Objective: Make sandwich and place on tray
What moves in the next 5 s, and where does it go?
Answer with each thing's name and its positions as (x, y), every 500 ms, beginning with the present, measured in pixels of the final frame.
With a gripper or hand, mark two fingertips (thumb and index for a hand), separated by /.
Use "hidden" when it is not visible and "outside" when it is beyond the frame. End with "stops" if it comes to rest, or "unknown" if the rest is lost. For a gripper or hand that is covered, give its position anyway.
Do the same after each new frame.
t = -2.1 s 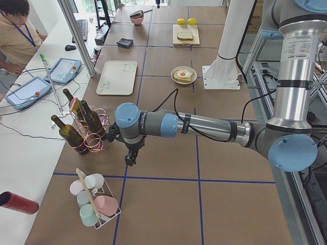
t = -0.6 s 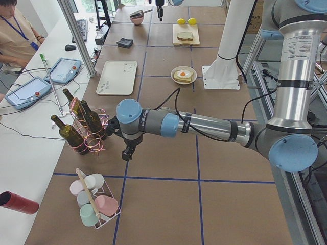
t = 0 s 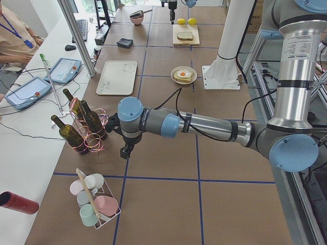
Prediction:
bread slice: (185, 36) (185, 36) (185, 36) (185, 36) (185, 36) (185, 36) (185, 36) (185, 36) (185, 37) (183, 42) (182, 51)
hand on the left: (31, 57)/(33, 59) (31, 57)/(33, 60) (31, 57)/(33, 60) (32, 56)/(34, 59) (33, 55)/(35, 57) (33, 47)/(36, 49) (34, 43)/(38, 45) (36, 42)/(40, 44) (38, 41)/(42, 42) stops
robot's right gripper: (173, 25)/(172, 22) (179, 29)/(178, 26) (182, 34)/(181, 31) (184, 34)/(184, 31) (184, 34)/(184, 33) (185, 35)/(185, 33) (185, 35)/(185, 33) (185, 35)/(185, 34) (185, 34)/(185, 34) (184, 34)/(184, 34) (179, 40)/(179, 40)

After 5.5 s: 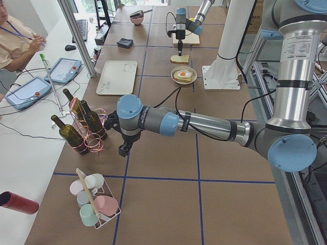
bread slice: (180, 59) (181, 64) (182, 68) (183, 71) (183, 71) (183, 71) hidden hidden hidden hidden hidden
hand on the right: (40, 38)/(45, 41) (40, 37)/(44, 40) (39, 36)/(43, 39) (33, 31)/(36, 33) (12, 15)/(9, 12) (12, 14)/(9, 11) (14, 17)/(10, 14) (15, 19)/(11, 16) (13, 17)/(9, 14) stops
robot's left gripper: (127, 154)/(137, 139) (127, 154)/(137, 139) (127, 153)/(137, 139) (127, 153)/(137, 138) (126, 150)/(137, 136) (135, 130)/(143, 115) (151, 104)/(154, 90) (170, 85)/(169, 74) (175, 87)/(175, 78) (181, 87)/(180, 81) (184, 87)/(184, 82)
robot's right gripper: (180, 57)/(180, 57) (183, 68)/(183, 68) (183, 69)/(184, 69) (183, 69)/(183, 69) (181, 64)/(182, 63) (167, 48)/(170, 47) (164, 41)/(167, 39) stops

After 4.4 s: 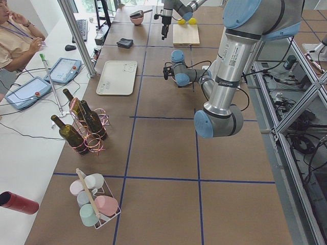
bread slice: hidden hidden (183, 71) hidden hidden (179, 68) (160, 67) (142, 66) (132, 67) (123, 68) (117, 69)
round white plate: (183, 76) (183, 76) (183, 76) (183, 75) (183, 74) (179, 72) (161, 71) (143, 70) (132, 70) (124, 72) (118, 73)
bread slice with fried egg: hidden hidden (183, 76) hidden hidden hidden hidden (139, 69) (132, 71) (124, 72) (118, 73)
hand on the right: (11, 16)/(8, 12) (11, 17)/(7, 13) (10, 17)/(7, 14) (18, 22)/(17, 21) (29, 29)/(30, 29) (37, 34)/(41, 36) (25, 24)/(26, 23) (13, 13)/(10, 10) (20, 19)/(19, 18) (31, 30)/(34, 31) (39, 37)/(44, 40)
robot's left gripper: (180, 87)/(179, 81) (184, 87)/(184, 82) (185, 87)/(185, 83) (186, 86)/(186, 84) (186, 83)/(186, 83) (181, 78)/(180, 77) (165, 74)/(164, 74) (145, 74)/(145, 73) (132, 74)/(132, 74) (127, 76)/(127, 76) (127, 79)/(127, 79)

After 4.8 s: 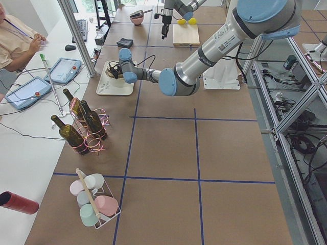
robot's left gripper: (126, 79)/(126, 78) (129, 80)/(127, 77) (134, 84)/(131, 78) (142, 103)/(142, 96) (132, 134)/(136, 125) (123, 151)/(128, 142) (131, 157)/(136, 146) (133, 162)/(141, 146) (134, 163)/(141, 147) (131, 162)/(139, 146) (133, 164)/(141, 148)
robot's right gripper: (164, 40)/(166, 38) (164, 40)/(166, 38) (162, 38)/(165, 36) (156, 21)/(158, 18) (157, 9)/(157, 5) (157, 4)/(157, 0) (158, 4)/outside (159, 4)/outside (161, 4)/outside stops

